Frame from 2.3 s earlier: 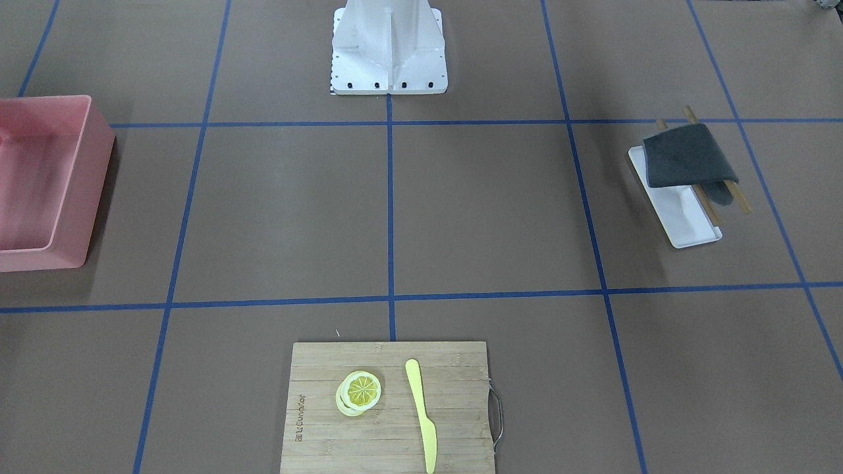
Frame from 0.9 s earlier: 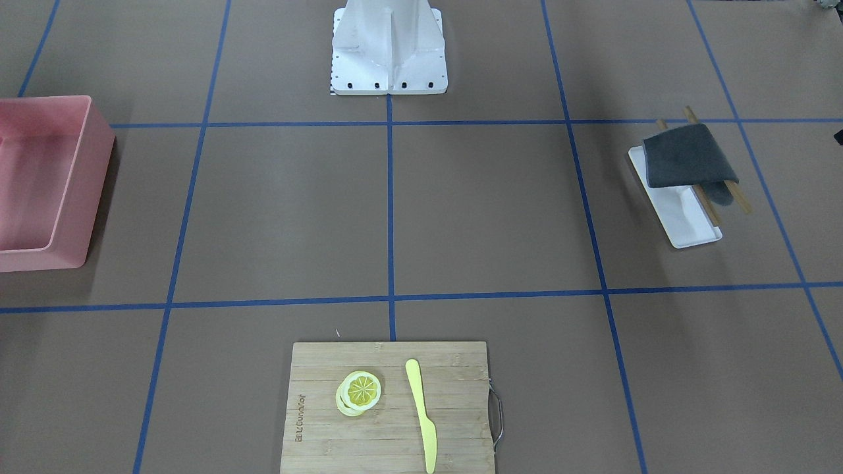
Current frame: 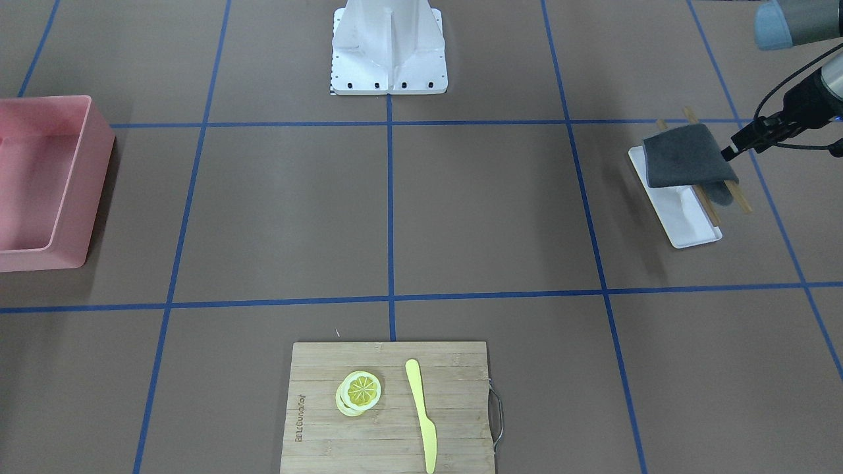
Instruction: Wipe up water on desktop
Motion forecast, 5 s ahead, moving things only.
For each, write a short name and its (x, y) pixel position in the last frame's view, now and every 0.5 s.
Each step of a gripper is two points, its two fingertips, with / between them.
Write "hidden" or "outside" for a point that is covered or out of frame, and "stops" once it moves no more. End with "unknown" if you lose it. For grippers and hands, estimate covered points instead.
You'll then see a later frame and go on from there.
dark gray cloth: (689, 159) (689, 159) (689, 159) (689, 159) (689, 159) (690, 158) (685, 158) (658, 163) (554, 178) (458, 186) (435, 169)
robot's left gripper: (756, 151)/(726, 158) (736, 151)/(707, 156) (729, 148)/(702, 152) (726, 149)/(701, 153) (715, 154)/(708, 155) (715, 152)/(710, 153) (709, 144)/(708, 144) (687, 144)/(686, 144) (552, 174)/(551, 174) (459, 173)/(458, 173) (430, 162)/(429, 162)
robot's right gripper: outside outside outside outside outside outside outside (21, 198)/outside (176, 184)/(118, 205) (328, 128)/(274, 157) (397, 97)/(347, 130)

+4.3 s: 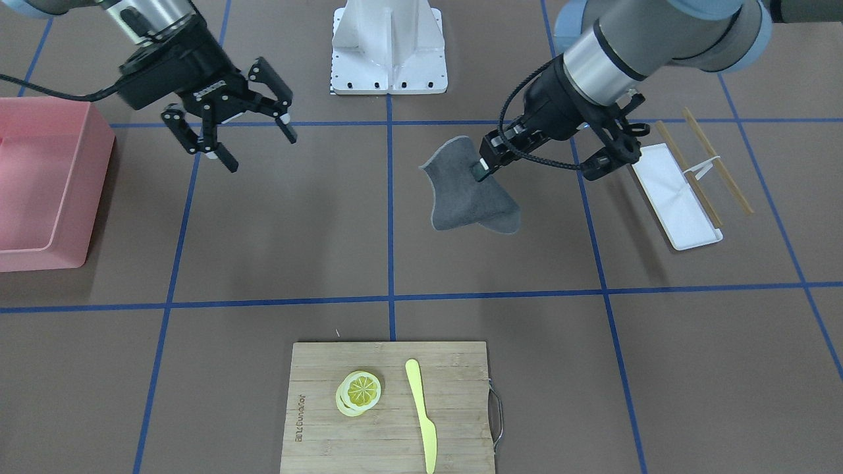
dark gray cloth: (465, 191) (442, 174) (419, 157) (398, 141) (392, 128) (400, 125) (377, 132) (322, 148) (303, 159) (325, 165) (347, 170)
robot's left gripper: (479, 176)/(478, 177) (435, 164)/(434, 164) (423, 153)/(422, 154) (403, 126)/(402, 126) (394, 112)/(393, 112) (396, 110)/(394, 110) (410, 100)/(388, 103) (482, 122)/(453, 128) (584, 195)/(556, 204) (703, 231)/(668, 238) (736, 238)/(699, 247)
robot's right gripper: (290, 143)/(236, 170) (384, 104)/(333, 136) (408, 93)/(359, 124) (410, 93)/(361, 123) (416, 86)/(368, 117) (410, 93)/(393, 105) (399, 96)/(397, 97) (339, 112)/(336, 113) (257, 145)/(255, 146) (271, 155)/(269, 155) (382, 147)/(380, 147)

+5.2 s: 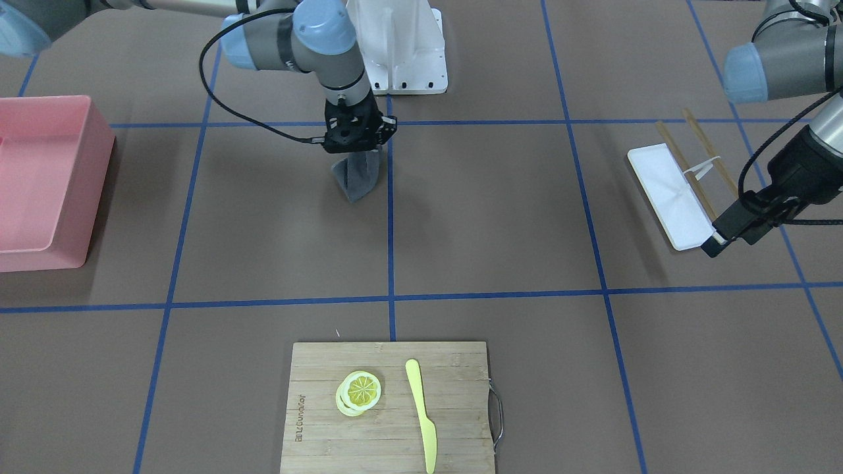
dark gray cloth: (357, 172) (337, 177) (318, 182) (275, 183) (198, 179) (122, 175) (71, 172) (48, 172) (29, 171) stops
robot's left gripper: (744, 241)/(707, 252) (758, 247)/(721, 258) (779, 253)/(739, 263) (782, 252)/(742, 262) (783, 252)/(744, 262) (788, 250)/(749, 260) (787, 250)/(749, 260) (786, 249)/(748, 259) (788, 249)/(749, 258) outside/(801, 236) outside
robot's right gripper: (372, 153)/(370, 153) (237, 175)/(235, 176) (246, 173)/(244, 173) (357, 161)/(355, 161) (274, 166)/(272, 166) (151, 159)/(148, 159) (1, 128)/outside outside outside outside outside

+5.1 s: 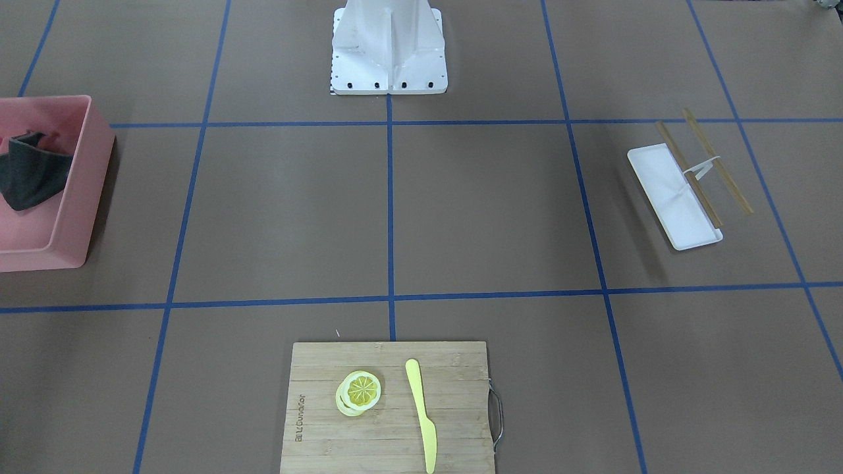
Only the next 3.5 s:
robot's left gripper: outside outside outside outside outside/(839, 161) outside/(824, 137) outside/(825, 136) outside/(838, 143)

